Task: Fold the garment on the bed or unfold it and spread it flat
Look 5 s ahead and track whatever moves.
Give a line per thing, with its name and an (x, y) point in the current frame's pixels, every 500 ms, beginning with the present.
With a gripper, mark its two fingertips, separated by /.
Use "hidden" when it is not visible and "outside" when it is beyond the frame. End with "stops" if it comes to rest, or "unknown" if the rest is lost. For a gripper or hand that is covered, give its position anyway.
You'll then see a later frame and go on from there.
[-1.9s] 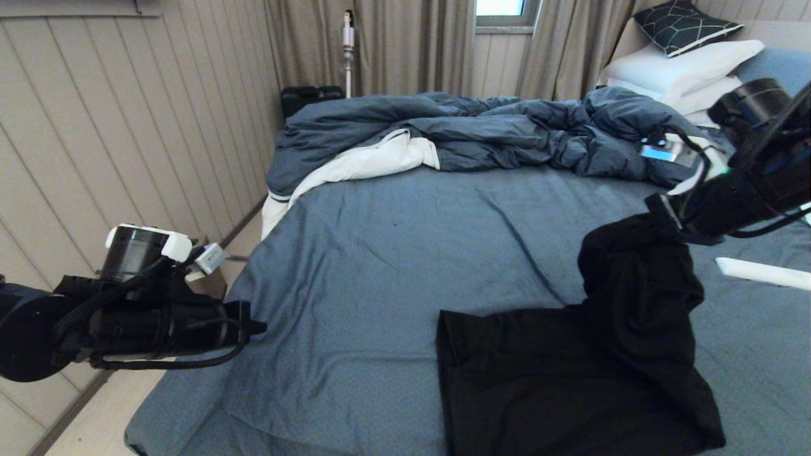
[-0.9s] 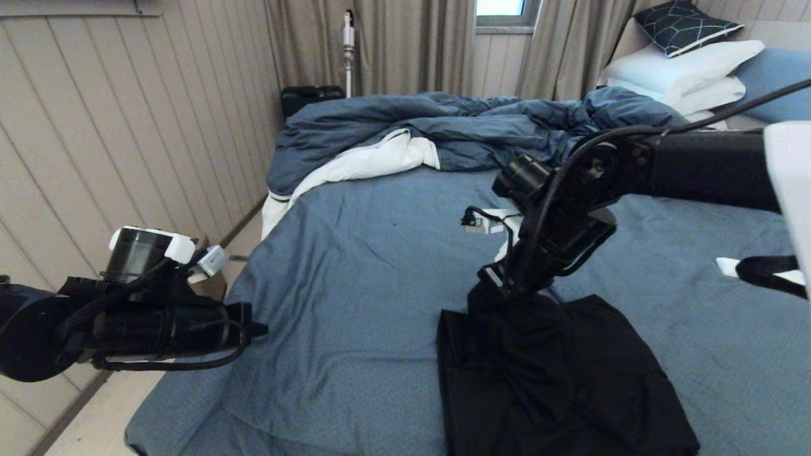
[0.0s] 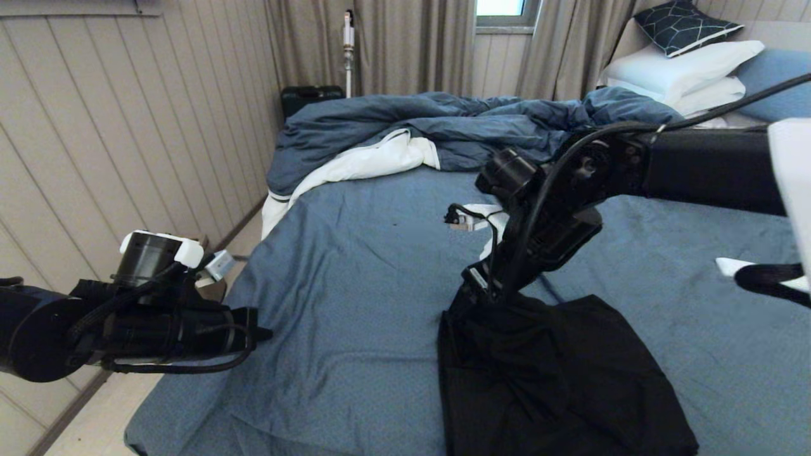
robot's right gripper: (453, 322)/(489, 301) (527, 264)/(558, 254) (565, 301)/(567, 300) (516, 325)/(517, 324) (508, 357)/(509, 356) (484, 386)/(485, 384) (523, 309)/(525, 308) (546, 329)/(547, 329) (506, 379)/(507, 378) (500, 374)/(501, 372) (516, 318)/(518, 317)

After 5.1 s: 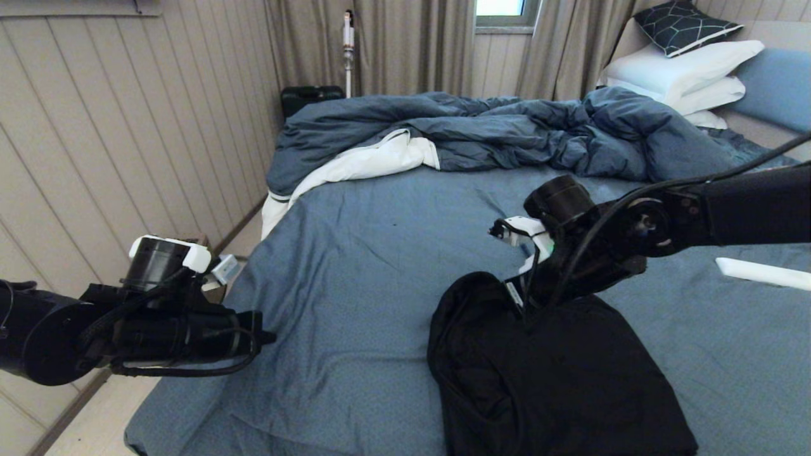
robot's left gripper: (269, 349)/(270, 349) (270, 349)/(271, 349) (269, 348)/(270, 348) (201, 314)/(202, 314) (6, 444)/(8, 444) outside outside stops
robot's right gripper: (506, 311)/(508, 311) (461, 298)/(462, 297) (469, 291)/(470, 291) (570, 262)/(572, 262) (769, 427)/(772, 426) outside outside outside outside stops

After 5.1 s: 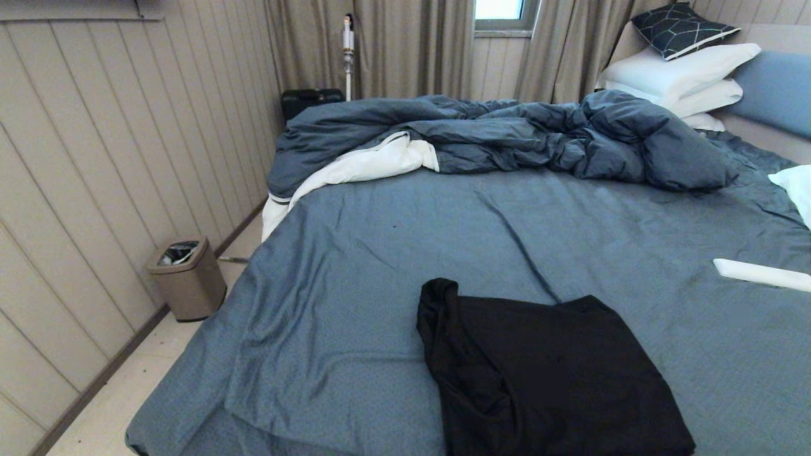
black T-shirt: (554, 379) (554, 379) (554, 379) (554, 379) (554, 379) (554, 379) (554, 379) (555, 378) (560, 373) (582, 366) (619, 367)
robot's right gripper: outside outside outside (625, 170)/(627, 170) (488, 303)/(504, 297) (447, 351)/(488, 326) (441, 367)/(484, 338) (465, 357)/(468, 355) (502, 316)/(505, 314) (643, 283)/(646, 282) (750, 294)/(754, 294)

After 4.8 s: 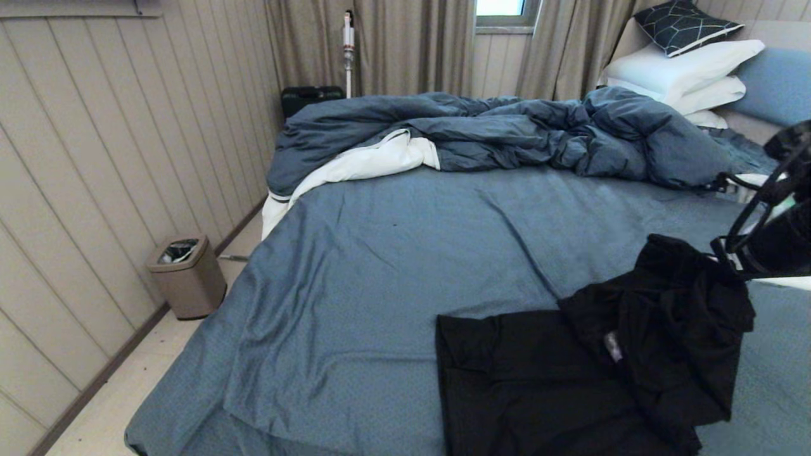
black T-shirt: (604, 364) (635, 372) (642, 376) (649, 377) (655, 379) (657, 379) (658, 379) (660, 379) stops
robot's right gripper: (717, 287)/(720, 287) (778, 309)/(782, 309) (776, 331)/(780, 331) (809, 317)/outside (804, 323)/outside (779, 313)/outside (742, 346)/(745, 347) (753, 363)/(755, 363) outside outside outside

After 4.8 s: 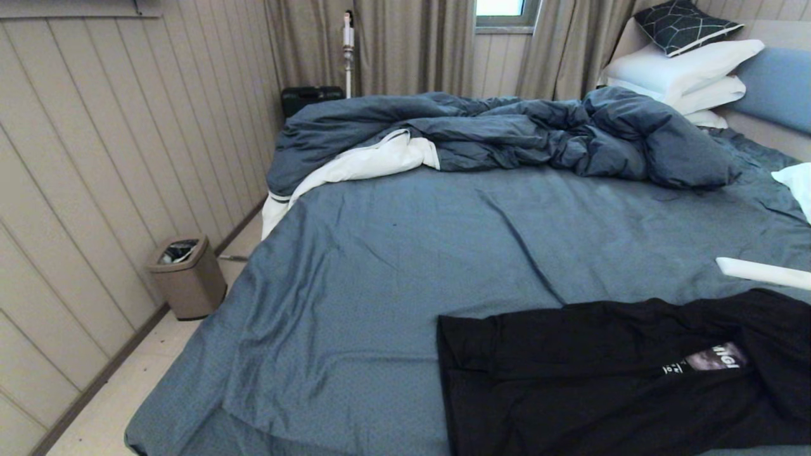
black T-shirt: (665, 379) (665, 379) (665, 379) (665, 379) (665, 379) (665, 379) (665, 379) (665, 379) (665, 379) (664, 379) (638, 378)
robot's left gripper: outside outside outside (171, 338)/(172, 338) (427, 384)/(432, 384) (474, 418)/(530, 424) (433, 386)/(497, 389) (425, 372)/(491, 377) (439, 371)/(483, 375) (465, 387)/(467, 387) (428, 358)/(430, 358)
robot's right gripper: outside (772, 279)/(774, 280) (702, 243)/(704, 244) (659, 204)/(661, 204) (634, 183)/(635, 184) (623, 191)/(624, 192) (619, 196)/(620, 197) (616, 200)/(617, 201) (613, 203)/(615, 204) stops

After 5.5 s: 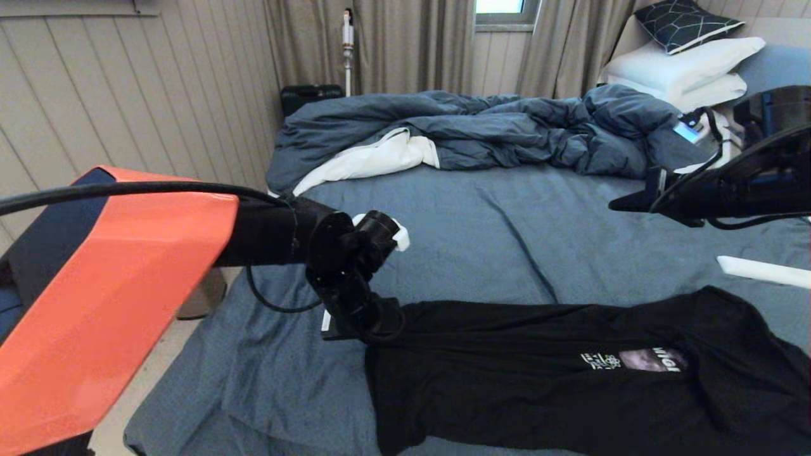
black T-shirt: (601, 377) (539, 372) (506, 370) stops
robot's left gripper: (365, 346)/(367, 346) (295, 327)/(297, 327) (259, 333)/(268, 332) (242, 319)/(284, 315) (238, 290)/(271, 287) (299, 322)/(300, 322) (361, 319)/(363, 319) (393, 325)/(395, 325) (404, 348)/(405, 348) stops
robot's right gripper: (608, 209)/(609, 209) (607, 211)/(608, 211) (605, 212)/(607, 213) (605, 213)/(606, 214) (604, 215)/(606, 216) (581, 236)/(583, 237) (550, 274)/(552, 274) (571, 302)/(573, 301) (588, 319)/(590, 318) (588, 333)/(617, 316) (568, 351)/(605, 328)

